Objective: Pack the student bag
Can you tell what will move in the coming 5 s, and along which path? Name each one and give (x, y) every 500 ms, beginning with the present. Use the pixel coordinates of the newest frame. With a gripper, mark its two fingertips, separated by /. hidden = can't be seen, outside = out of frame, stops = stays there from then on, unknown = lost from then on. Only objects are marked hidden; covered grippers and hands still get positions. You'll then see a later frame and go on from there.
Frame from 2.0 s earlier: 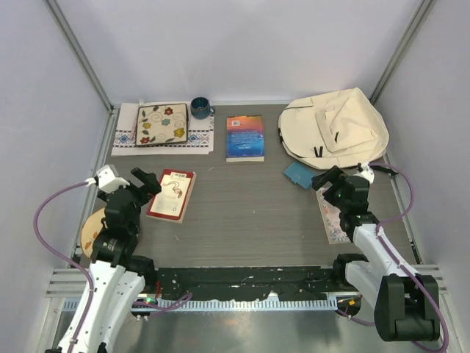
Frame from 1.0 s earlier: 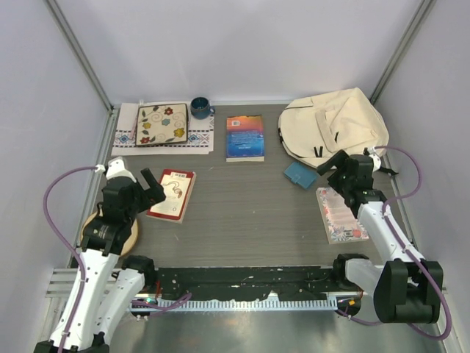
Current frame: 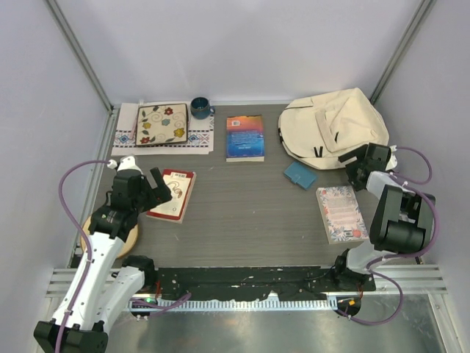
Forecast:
cream backpack: (334, 129) (334, 129) (333, 127) (337, 114) (326, 108) (300, 125) (291, 155) (290, 170) (291, 178) stops
blue and orange book: (245, 138) (245, 138) (245, 138) (245, 138) (244, 138) (240, 139) (233, 140) (230, 139) stops
robot's left gripper: (144, 200)/(169, 190) (147, 198)/(171, 189) (150, 198)/(173, 188) (155, 195)/(178, 184) (159, 193)/(181, 184) (163, 188)/(184, 179) (173, 180)/(191, 171) (217, 189)/(235, 185) (258, 209)/(272, 205) (273, 219)/(285, 214) (276, 213)/(285, 210)
robot's right gripper: (340, 160)/(350, 180) (338, 157)/(344, 170) (338, 158)/(339, 159) (344, 113)/(344, 114) (334, 90)/(334, 91) (297, 115)/(298, 116) (292, 156)/(293, 156) (302, 194)/(303, 195) (306, 211)/(307, 213) stops

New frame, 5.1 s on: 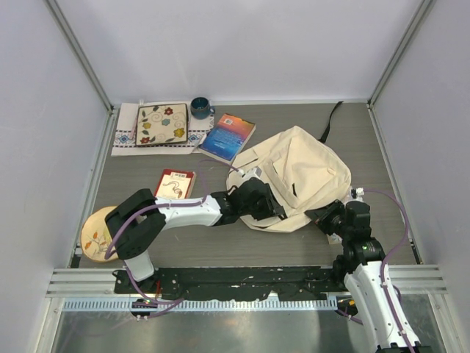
cream backpack: (290, 181) (290, 181) (291, 179) (293, 176) (295, 176) (296, 175) (296, 175) (297, 175) (302, 167) (300, 166) (295, 168)
robot's left gripper: (276, 213)/(283, 210) (279, 214)/(280, 213) (285, 214)/(286, 214) (289, 212)/(289, 212) (276, 216)/(276, 216) (283, 215)/(283, 215) (287, 213)/(288, 213) (292, 214)/(292, 215) (283, 212)/(283, 212) (275, 200)/(276, 200) (256, 207)/(256, 208)
robot's right gripper: (306, 213)/(307, 214) (306, 213)/(307, 214) (307, 213)/(308, 214) (314, 203)/(315, 204) (316, 199)/(323, 206) (307, 200)/(319, 214) (299, 210)/(308, 227) (299, 214)/(300, 219) (309, 202)/(309, 203) (306, 195)/(306, 196) (316, 185)/(321, 194)

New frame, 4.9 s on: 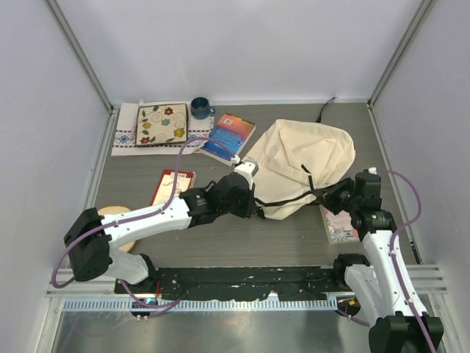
cream backpack: (298, 166) (289, 173) (289, 173) (289, 173) (291, 173) (297, 178) (293, 182) stops
robot's left gripper: (255, 206)/(255, 206) (263, 214)/(264, 215) (266, 213)/(266, 213) (266, 212)/(267, 212) (265, 211)/(265, 211) (239, 192)/(239, 192) (241, 195)/(242, 196) stops
robot's right gripper: (314, 192)/(315, 193) (315, 177)/(324, 193) (295, 202)/(301, 220) (276, 204)/(283, 221) (288, 203)/(288, 204) (305, 195)/(306, 196) (296, 179)/(309, 190) (274, 189)/(290, 190) (262, 206)/(279, 196) (253, 208)/(269, 193) (249, 211)/(265, 196)

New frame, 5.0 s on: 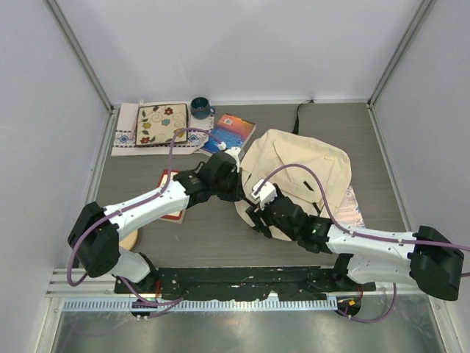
cream backpack: (292, 184) (292, 185) (289, 190) (291, 191) stops
robot's left gripper: (244, 196)/(244, 196) (245, 195)/(245, 195) (234, 185)/(235, 185) (238, 186)/(238, 186) (235, 185)/(239, 186) (203, 158)/(227, 159) (193, 145)/(214, 141) (200, 145)/(219, 141) (201, 142)/(220, 137) (203, 133)/(222, 129) (204, 139)/(222, 134)
robot's right gripper: (250, 211)/(265, 196) (260, 204)/(260, 204) (262, 212)/(263, 212) (271, 211)/(272, 211) (272, 212)/(273, 212) (254, 209)/(274, 196) (255, 193)/(278, 185) (259, 192)/(284, 184) stops

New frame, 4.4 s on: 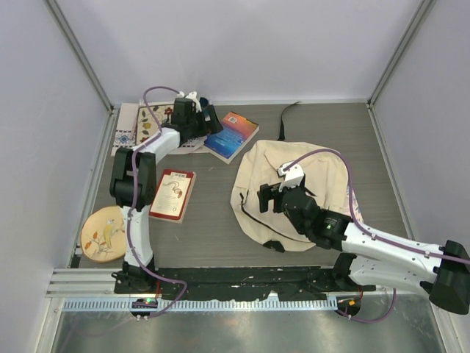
robot's left gripper: (204, 133)/(222, 128) (203, 139)/(221, 134) (207, 140)/(224, 136) (209, 141)/(226, 138) (208, 143)/(226, 140) (212, 140)/(231, 138) (215, 136)/(234, 134) (214, 135)/(233, 133) (212, 135)/(231, 134) (215, 137)/(233, 136) (216, 137)/(235, 136)
robot's right gripper: (259, 192)/(283, 184) (259, 192)/(283, 184) (262, 190)/(287, 184) (278, 184)/(303, 185) (282, 183)/(306, 186) (278, 188)/(302, 190) (276, 189)/(300, 191) (275, 189)/(299, 191) (275, 189)/(298, 192) (275, 188)/(299, 191) (280, 187)/(303, 192)

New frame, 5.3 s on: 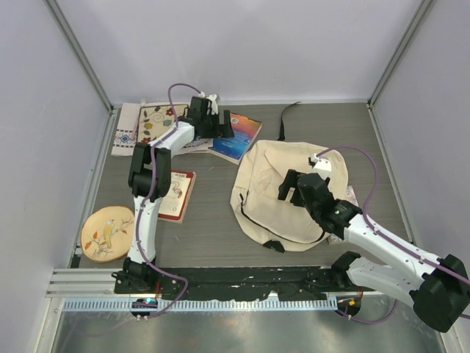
cream backpack: (289, 194) (291, 196) (292, 196) (293, 197) (295, 197) (295, 189) (278, 178) (253, 175) (249, 177) (246, 180) (246, 180)
robot's left gripper: (216, 137)/(235, 136) (225, 138)/(244, 137) (235, 173)/(254, 174) (245, 182)/(260, 182) (252, 183)/(252, 183) (256, 177)/(256, 177) (238, 168)/(238, 168) (210, 181)/(210, 181) (195, 179)/(219, 178) (161, 180)/(186, 173) (151, 182)/(175, 172)
robot's right gripper: (281, 187)/(304, 192) (310, 182)/(333, 194) (336, 183)/(356, 202) (328, 193)/(338, 202) (331, 199)/(333, 200) (333, 195)/(333, 195) (313, 179)/(313, 179) (278, 153)/(279, 154) (305, 146)/(319, 156) (266, 167)/(280, 172) (261, 169)/(277, 174)

